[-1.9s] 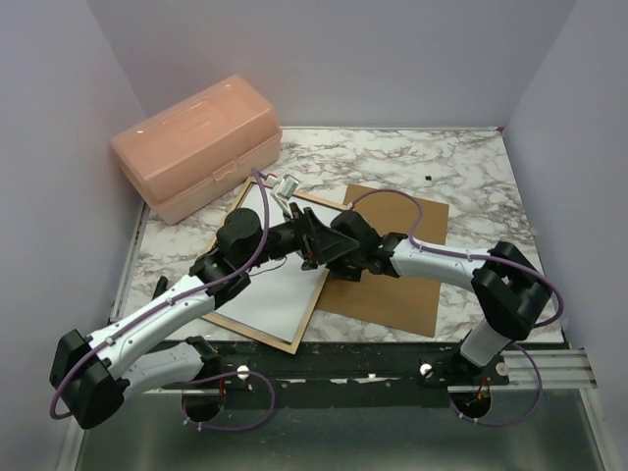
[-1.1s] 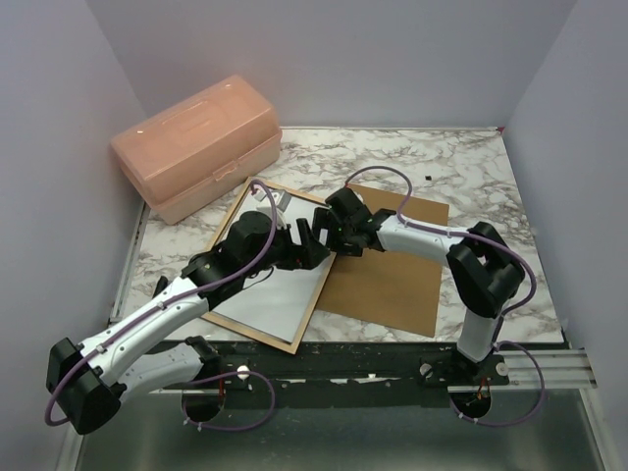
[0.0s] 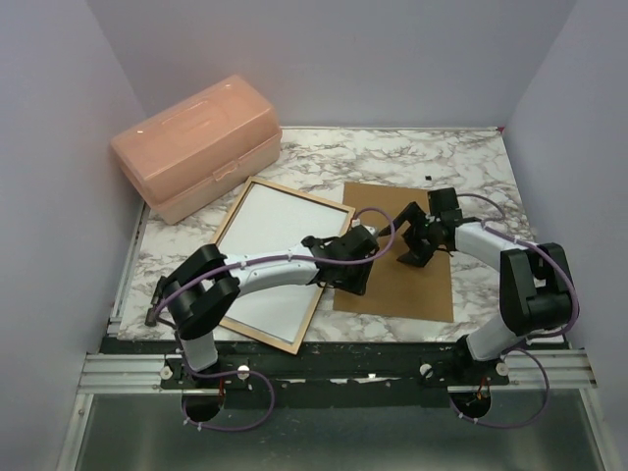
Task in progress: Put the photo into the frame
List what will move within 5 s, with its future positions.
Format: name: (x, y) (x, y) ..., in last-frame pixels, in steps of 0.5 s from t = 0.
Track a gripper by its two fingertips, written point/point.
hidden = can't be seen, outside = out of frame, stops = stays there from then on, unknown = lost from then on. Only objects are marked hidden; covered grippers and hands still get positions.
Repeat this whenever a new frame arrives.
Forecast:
brown backing board: (394, 249) (409, 247) stops
robot's left gripper: (351, 287)/(363, 291) (336, 263)/(348, 265) (343, 237)/(357, 238) (332, 246)/(359, 244) (341, 260)/(369, 259) (345, 264)/(370, 268) (338, 254)/(362, 256) (346, 249)/(370, 246) (346, 249)/(370, 245) (354, 246)/(380, 242) (357, 245)/(384, 243)
robot's right gripper: (383, 237)/(402, 260) (407, 231)/(421, 257) (410, 240)/(425, 266) (424, 251)/(443, 278) (456, 246)/(475, 274) (457, 253)/(475, 281) (446, 255)/(463, 283) (452, 248)/(469, 275) (462, 234)/(482, 260) (452, 233)/(469, 258) (452, 250)/(469, 277)

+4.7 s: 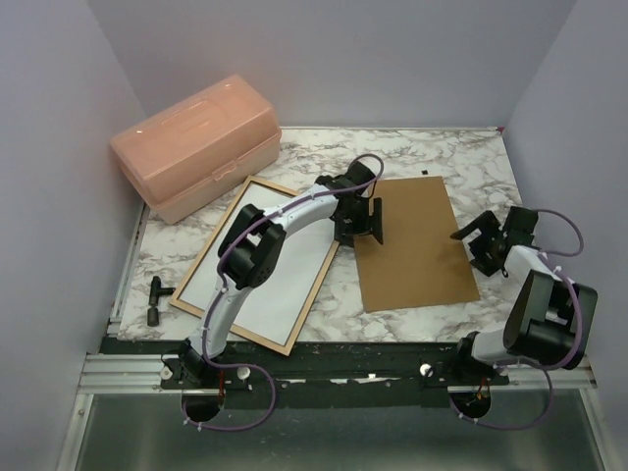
brown backing board: (407, 242) (408, 249) (409, 255) (378, 255) (349, 262) (343, 264) (341, 261) (340, 256) (360, 207) (401, 189) (394, 217)
robot's left gripper: (355, 246)/(381, 242) (362, 244)/(389, 244) (357, 245)/(384, 246) (333, 242)/(362, 244) (284, 253)/(316, 254) (290, 266)/(314, 267) (295, 278)/(317, 278) (295, 277)/(317, 277) (294, 255)/(322, 255) (293, 244)/(323, 245) (295, 247)/(325, 248)
robot's right gripper: (452, 237)/(469, 262) (453, 261)/(471, 288) (446, 261)/(465, 287) (419, 262)/(437, 286) (383, 271)/(403, 292) (383, 261)/(406, 280) (375, 255)/(394, 272) (380, 257)/(383, 261) (400, 208)/(400, 208) (435, 193)/(435, 193) (426, 208)/(426, 208)

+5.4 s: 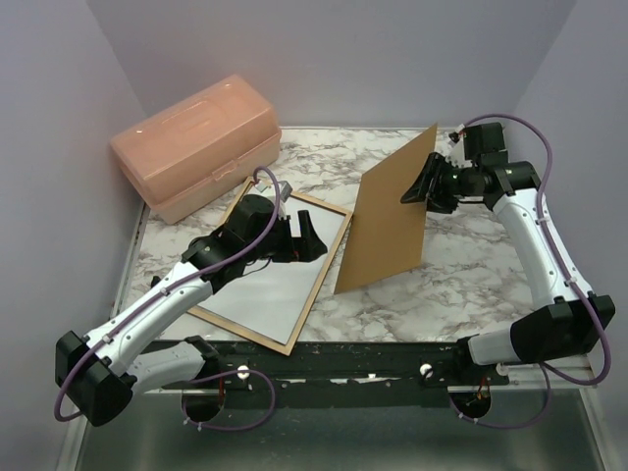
brown backing board: (389, 214) (376, 207) (360, 200) (345, 196) (330, 196) (326, 200) (321, 206) (328, 217) (333, 216) (339, 217) (361, 198)
robot's left gripper: (296, 248)/(326, 249) (298, 230)/(328, 228) (303, 162)/(325, 152) (322, 151)/(344, 143) (324, 168)/(344, 162) (316, 183)/(317, 183) (300, 198)/(300, 198) (286, 209)/(286, 208) (286, 208)/(286, 208) (286, 211)/(287, 208) (265, 241)/(285, 232)
robot's right gripper: (402, 199)/(416, 207) (367, 179)/(387, 189) (343, 183)/(358, 193) (338, 186)/(349, 195) (346, 195)/(359, 202) (354, 218)/(375, 227) (375, 231)/(398, 242) (384, 230)/(395, 239) (389, 221)/(387, 226) (391, 219)/(391, 219) (402, 198)/(402, 198)

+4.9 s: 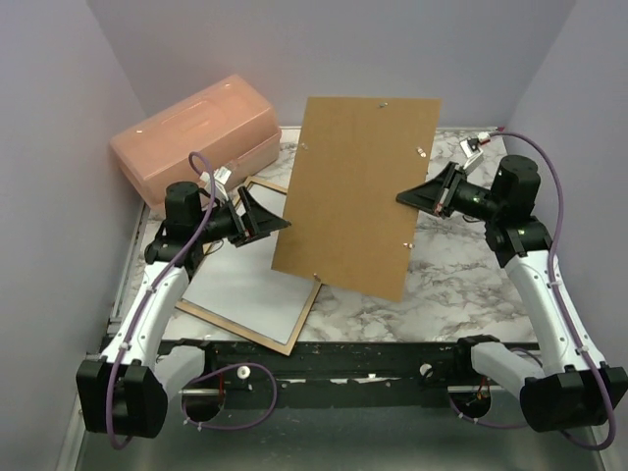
wooden picture frame: (266, 258) (266, 258) (266, 258) (274, 259) (305, 258) (328, 256) (328, 256) (328, 256) (330, 252) (337, 264) (339, 267)
brown backing board: (355, 196) (384, 207) (413, 185) (445, 175) (475, 174) (467, 181) (434, 199) (416, 201) (400, 207) (379, 213) (367, 222)
robot's left gripper: (270, 230)/(286, 221) (272, 285)/(298, 284) (288, 308)/(310, 313) (312, 311)/(323, 315) (366, 293)/(371, 295) (365, 286)/(393, 290) (271, 269)/(295, 260) (244, 279)/(266, 273) (267, 284)/(272, 283) (277, 303)/(282, 303) (265, 308)/(292, 305)
robot's right gripper: (399, 196)/(399, 196) (413, 205)/(414, 205) (438, 187)/(439, 187) (464, 181)/(465, 181) (494, 183)/(494, 183) (487, 189)/(488, 189) (450, 201)/(450, 201) (439, 200)/(440, 200) (430, 204)/(431, 204) (412, 209)/(413, 209) (402, 216)/(402, 216)

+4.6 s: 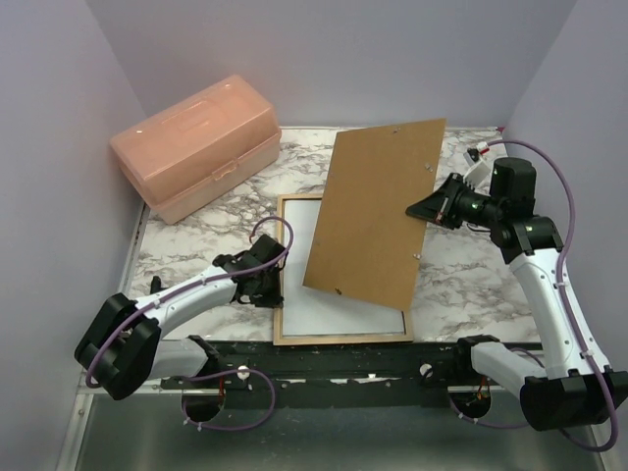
brown backing board: (375, 214) (365, 225) (354, 235) (350, 246) (347, 256) (345, 258) (344, 256) (338, 258) (336, 261) stops
robot's left gripper: (277, 305)/(282, 304) (265, 306)/(292, 303) (262, 297)/(283, 290) (264, 297)/(279, 292) stops
robot's right gripper: (409, 210)/(409, 210) (401, 217)/(401, 217) (392, 225)/(393, 225) (387, 232)/(387, 232) (384, 238)/(384, 239) (382, 241)/(382, 241) (380, 238)/(380, 239) (374, 242)/(374, 242) (371, 247)/(374, 251) (363, 249)/(377, 259) (360, 256)/(385, 263)

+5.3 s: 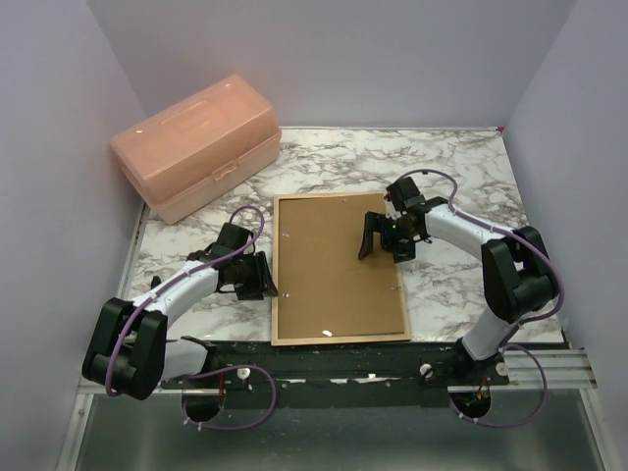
robot's left gripper: (264, 296)/(277, 292) (263, 296)/(277, 292) (265, 291)/(280, 288) (298, 291)/(310, 291) (312, 303)/(324, 304) (312, 303)/(324, 305) (310, 302)/(326, 304) (265, 282)/(287, 278) (269, 289)/(279, 287) (274, 288)/(279, 287) (264, 281)/(286, 278)
robot's right gripper: (360, 256)/(388, 262) (366, 253)/(397, 258) (370, 251)/(401, 256) (375, 264)/(405, 269) (376, 281)/(404, 286) (371, 278)/(398, 283) (369, 280)/(397, 284) (368, 284)/(397, 286) (368, 286)/(397, 288) (365, 302)/(395, 304) (353, 284)/(383, 289)

